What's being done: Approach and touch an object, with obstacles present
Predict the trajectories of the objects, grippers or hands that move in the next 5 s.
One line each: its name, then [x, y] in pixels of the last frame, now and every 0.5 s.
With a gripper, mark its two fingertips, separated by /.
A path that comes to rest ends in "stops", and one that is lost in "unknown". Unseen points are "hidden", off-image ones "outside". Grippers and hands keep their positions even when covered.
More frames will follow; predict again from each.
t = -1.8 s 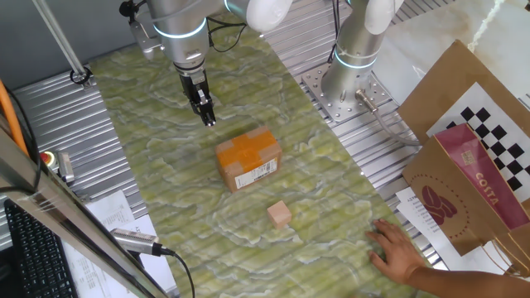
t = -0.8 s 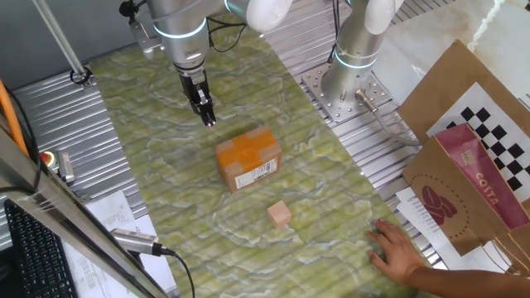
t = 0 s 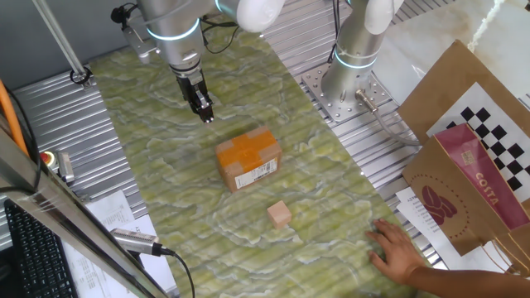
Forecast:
gripper: [207, 122]/[193, 103] [203, 116]/[199, 110] [201, 113]/[201, 113] [201, 113]/[201, 113] [201, 113]/[201, 113] [201, 113]/[201, 113] [201, 113]/[201, 113] [201, 113]/[201, 113] [199, 114]/[199, 114] [197, 115]/[197, 115] [194, 125]/[194, 125]

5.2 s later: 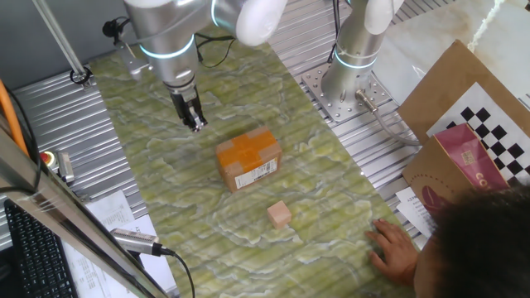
gripper: [194, 129]/[194, 129] [193, 146]/[193, 146] [193, 162]/[193, 162] [193, 172]/[193, 172] [194, 171]/[194, 171] [195, 172]/[195, 172] [214, 191]/[214, 191] [234, 199]/[234, 199] [231, 200]/[231, 200] [222, 195]/[222, 195] [219, 198]/[219, 198]

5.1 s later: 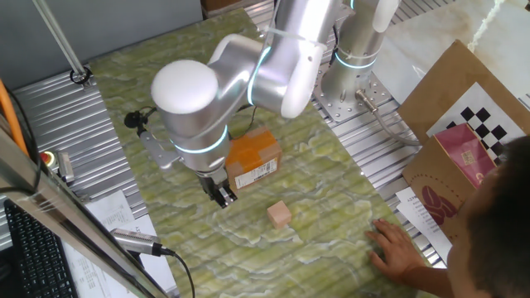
gripper: [221, 201]/[221, 201] [232, 209]/[232, 209] [234, 211]/[234, 211] [235, 211]/[235, 211] [254, 226]/[254, 226] [262, 231]/[262, 231] [262, 230]/[262, 230] [264, 234]/[264, 234] [271, 235]/[271, 235] [274, 236]/[274, 236] [275, 233]/[275, 233]

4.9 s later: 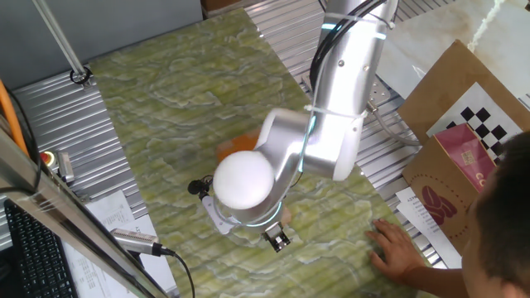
gripper: [275, 234]/[275, 234] [275, 233]/[275, 233] [276, 231]/[276, 231] [276, 230]/[276, 230] [276, 227]/[276, 227] [276, 225]/[276, 225] [271, 221]/[271, 221] [254, 209]/[254, 209] [234, 192]/[234, 192] stops

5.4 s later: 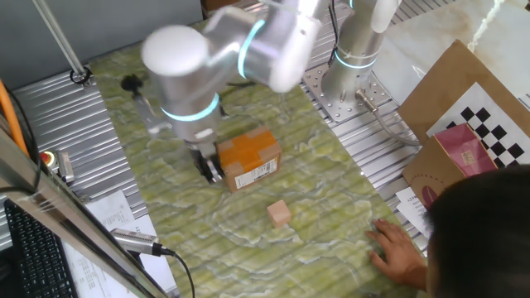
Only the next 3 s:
gripper: [206, 175]/[206, 175] [187, 152]/[187, 152] [185, 143]/[185, 143] [187, 145]/[187, 145] [171, 132]/[171, 132] [169, 124]/[169, 124] unknown

